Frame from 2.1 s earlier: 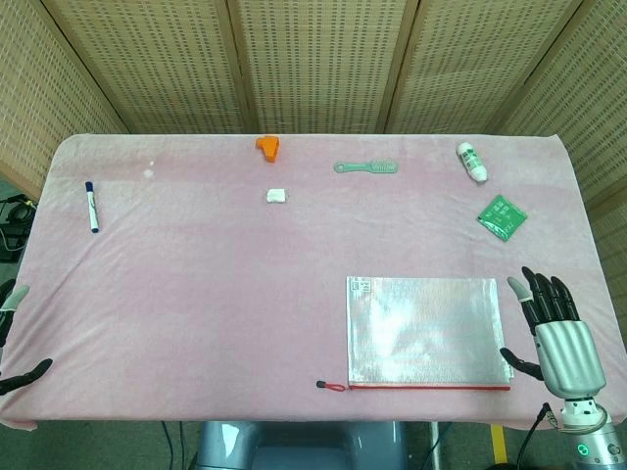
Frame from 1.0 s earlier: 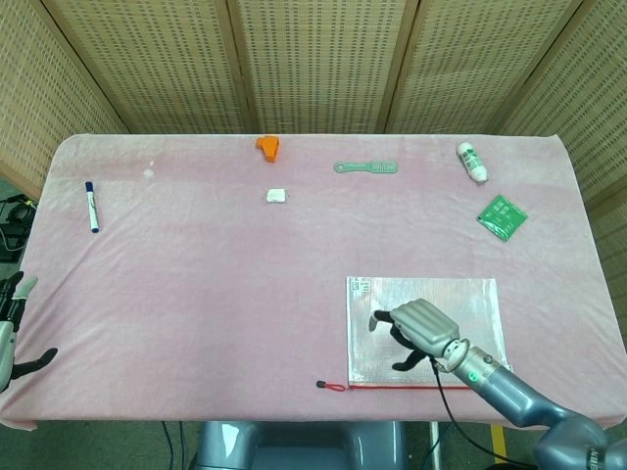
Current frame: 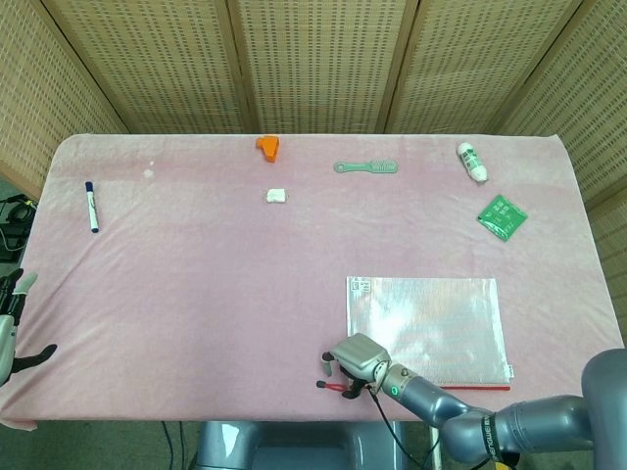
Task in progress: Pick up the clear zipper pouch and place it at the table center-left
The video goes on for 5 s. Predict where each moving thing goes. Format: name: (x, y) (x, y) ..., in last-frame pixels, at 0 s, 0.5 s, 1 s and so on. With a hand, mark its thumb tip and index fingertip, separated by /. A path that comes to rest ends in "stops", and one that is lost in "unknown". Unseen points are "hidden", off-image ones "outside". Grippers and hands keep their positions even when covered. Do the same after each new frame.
clear mesh pouch with red zipper: (426, 333) (426, 333) (426, 333) (426, 333) (426, 333) (426, 333) (424, 332) (417, 328) (386, 321) (357, 316) (358, 316)
left robot hand: (56, 346)/(36, 274) (58, 346)/(38, 275) (58, 346)/(38, 275) (57, 346)/(37, 275) (57, 346)/(37, 275) (57, 346)/(37, 275) (57, 346)/(37, 275) (56, 345)/(36, 275) (53, 344)/(31, 273) (69, 337)/(52, 266) (151, 305)/(149, 238)
right robot hand: (343, 394)/(329, 375) (340, 398)/(327, 381) (339, 401)/(327, 385) (338, 397)/(328, 384) (336, 395)/(330, 386) (333, 391)/(330, 387) (329, 385)/(327, 383) (320, 372)/(318, 369) (296, 341)/(294, 337) (278, 321)/(276, 317) (284, 310)/(283, 306)

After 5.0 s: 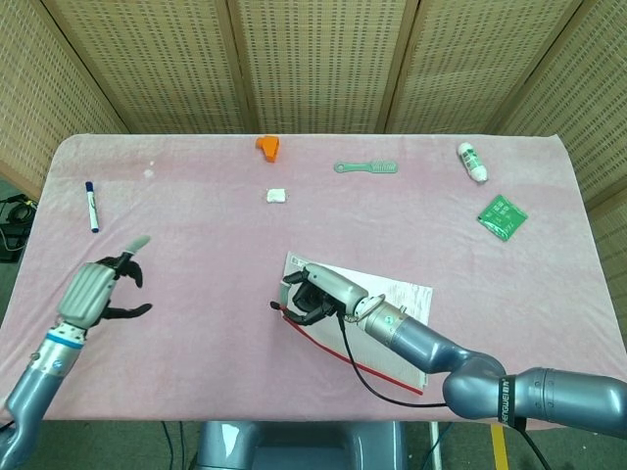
clear mesh pouch with red zipper: (358, 316) (360, 312) (361, 310) (360, 309) (357, 304) (350, 290) (332, 253) (305, 235) (296, 238) (289, 238) (279, 229)
left robot hand: (151, 305)/(149, 238) (238, 308)/(248, 269) (276, 313)/(285, 275) (288, 309)/(294, 279) (289, 295)/(290, 283) (287, 285)/(289, 277) (280, 278)/(285, 266) (276, 271)/(281, 258) (274, 267)/(280, 256) (273, 265)/(278, 254) (265, 247)/(268, 238)
right robot hand: (284, 310)/(283, 306) (290, 296)/(289, 291) (292, 291)/(293, 286) (294, 290)/(295, 285) (299, 289)/(298, 284) (303, 292)/(302, 288) (305, 296)/(304, 291) (307, 296)/(307, 291) (312, 289)/(312, 284) (318, 285)/(318, 280) (336, 282)/(336, 278)

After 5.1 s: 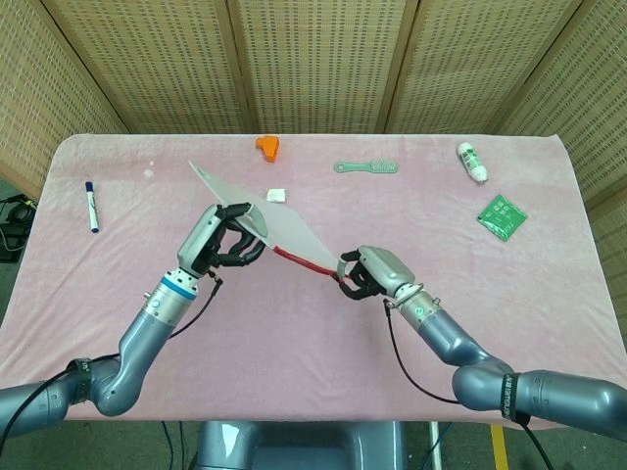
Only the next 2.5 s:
clear mesh pouch with red zipper: (277, 227) (272, 223) (269, 221) (265, 228) (240, 269) (234, 279)
left robot hand: (264, 243)/(265, 235) (247, 220)/(247, 214) (238, 211)/(238, 207) (242, 229)/(242, 194) (188, 235)/(165, 156) (82, 290)/(52, 212)
right robot hand: (340, 282)/(340, 277) (362, 286)/(362, 281) (371, 288)/(372, 283) (378, 298)/(370, 259) (407, 289)/(400, 225) (468, 295)/(466, 224)

